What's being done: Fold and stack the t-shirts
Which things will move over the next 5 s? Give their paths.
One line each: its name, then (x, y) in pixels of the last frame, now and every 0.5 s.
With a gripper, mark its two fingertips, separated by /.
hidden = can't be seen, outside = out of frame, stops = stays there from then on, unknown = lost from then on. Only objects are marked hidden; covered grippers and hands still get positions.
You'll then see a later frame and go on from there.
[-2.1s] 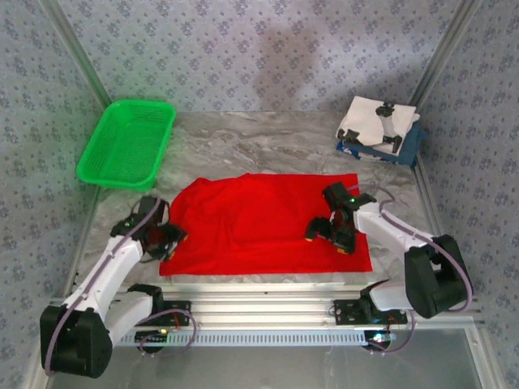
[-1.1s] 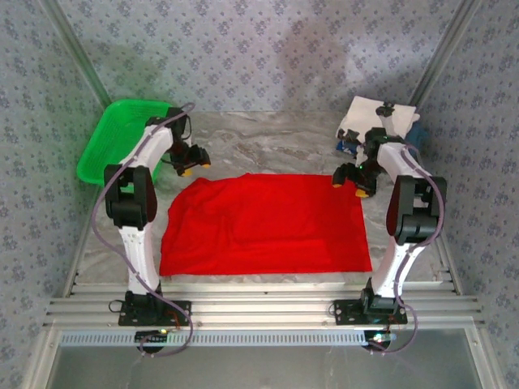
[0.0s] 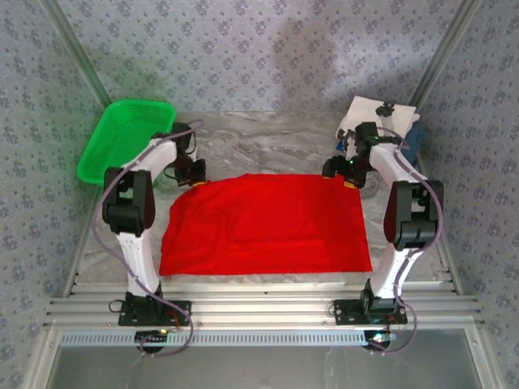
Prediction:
red t-shirt: (267, 226) (270, 229) (274, 238) stops
robot's left gripper: (203, 184)/(203, 184) (208, 209)/(208, 209) (197, 233)/(215, 228) (205, 214)/(219, 208) (210, 223)/(223, 223) (210, 225)/(215, 225) (195, 213)/(202, 213) (190, 212)/(204, 208) (199, 212)/(206, 210) (202, 196)/(202, 196) (192, 211)/(192, 211)
robot's right gripper: (326, 177)/(344, 184) (324, 184)/(343, 192) (322, 186)/(341, 194) (321, 191)/(340, 199) (320, 192)/(339, 200) (320, 193)/(339, 201) (320, 193)/(338, 201) (319, 194)/(338, 202) (319, 194)/(337, 202) (308, 200)/(326, 207) (314, 205)/(331, 214)

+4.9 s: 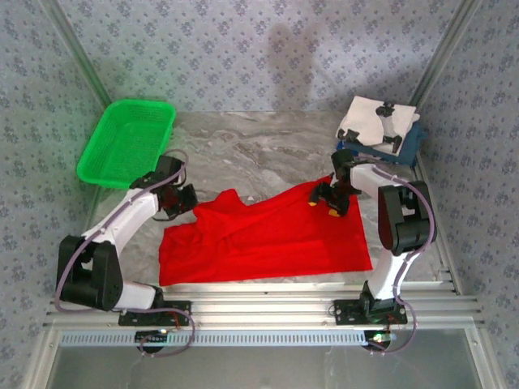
robot's left gripper: (193, 205)/(193, 205) (190, 229)/(195, 226) (192, 207)/(205, 197) (203, 212)/(214, 205) (213, 204)/(213, 203) (200, 196)/(200, 196) (189, 209)/(202, 200) (188, 214)/(200, 204) (191, 209)/(202, 201) (194, 208)/(200, 205) (205, 199)/(206, 199)
robot's right gripper: (313, 205)/(330, 213) (317, 206)/(334, 215) (318, 207)/(336, 216) (318, 207)/(336, 215) (318, 207)/(336, 215) (318, 207)/(336, 215) (318, 207)/(336, 215) (318, 207)/(336, 215) (318, 207)/(336, 215) (317, 204)/(335, 213) (318, 192)/(336, 201)

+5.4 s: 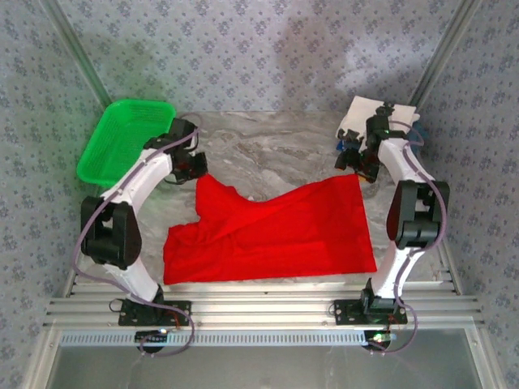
red t-shirt: (272, 233) (269, 228) (268, 224) (267, 223) (266, 220) (264, 218) (264, 217) (263, 214) (263, 212) (266, 223) (267, 233)
robot's left gripper: (201, 174)/(201, 174) (200, 163)/(200, 163) (202, 152)/(202, 152) (203, 147)/(203, 147) (205, 141)/(205, 141) (199, 135)/(199, 135) (206, 132)/(206, 132) (205, 124)/(205, 124) (196, 128)/(196, 128) (187, 167)/(187, 167) (175, 209)/(175, 209)
robot's right gripper: (340, 169)/(359, 178) (344, 173)/(360, 182) (345, 175)/(359, 184) (347, 172)/(358, 180) (351, 176)/(352, 176) (351, 171)/(351, 172) (351, 174)/(351, 175) (354, 170)/(354, 170) (356, 163)/(356, 163) (357, 177)/(358, 178) (361, 196)/(362, 196)

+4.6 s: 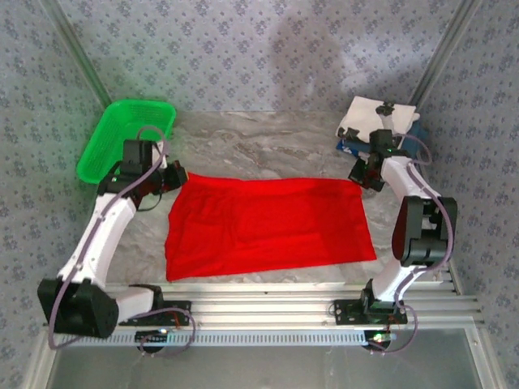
red t-shirt: (267, 225) (268, 235) stops
robot's left gripper: (185, 175)/(185, 175) (173, 215)/(173, 215) (172, 237)/(172, 237) (172, 249)/(174, 248) (160, 248)/(172, 237) (200, 222)/(214, 216) (213, 223)/(224, 222) (215, 226)/(223, 226) (221, 228)/(221, 228) (223, 245)/(224, 245) (224, 259)/(238, 257)
robot's right gripper: (358, 182)/(358, 182) (361, 199)/(362, 199) (361, 212)/(361, 212) (360, 221)/(362, 222) (357, 220)/(373, 231) (320, 199)/(345, 206) (311, 204)/(335, 208) (311, 205)/(335, 209) (313, 204)/(337, 209) (315, 206)/(339, 211) (315, 208)/(340, 215)

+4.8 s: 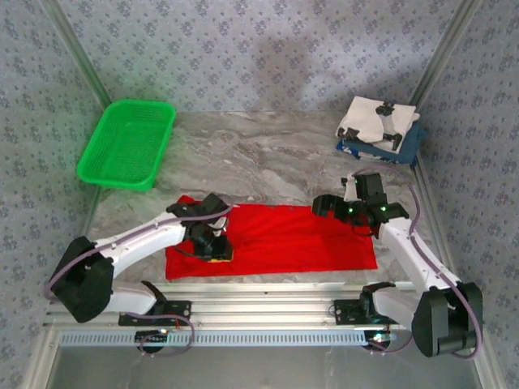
red t-shirt: (268, 239) (268, 239) (268, 239) (268, 239) (268, 239) (268, 239) (282, 211) (274, 205) (266, 199) (259, 194) (259, 194)
robot's left gripper: (221, 260)/(228, 259) (212, 234)/(225, 229) (226, 237)/(230, 237) (217, 269)/(221, 269) (210, 237)/(216, 235) (195, 247)/(200, 245) (216, 184)/(220, 182) (240, 145)/(245, 142) (246, 133)/(250, 128) (244, 129)/(252, 119) (230, 143)/(244, 135)
robot's right gripper: (315, 207)/(340, 213) (314, 210)/(338, 218) (314, 209)/(338, 218) (314, 210)/(338, 219) (328, 214)/(353, 226) (334, 219)/(360, 231) (331, 232)/(358, 244) (296, 238)/(322, 249) (247, 233)/(271, 248) (243, 242)/(269, 257) (288, 243)/(311, 253)

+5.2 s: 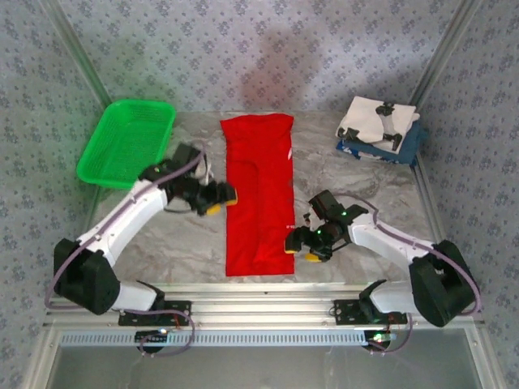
red t-shirt: (259, 194) (259, 194) (259, 194) (259, 194) (259, 197) (260, 182) (260, 172) (260, 168) stops
robot's left gripper: (221, 208)/(235, 201) (219, 264)/(231, 256) (226, 273)/(236, 265) (234, 271)/(236, 269) (232, 267)/(232, 266) (236, 234)/(236, 234) (231, 199)/(231, 199) (237, 177)/(237, 177) (237, 172)/(237, 172) (234, 162)/(245, 153) (230, 188)/(232, 187)
robot's right gripper: (287, 251)/(305, 258) (282, 256)/(296, 260) (281, 262)/(294, 265) (284, 268)/(288, 268) (288, 272)/(289, 272) (290, 242)/(291, 242) (284, 197)/(285, 197) (287, 185)/(287, 185) (287, 181)/(287, 181) (297, 168)/(306, 173) (290, 194)/(291, 195)

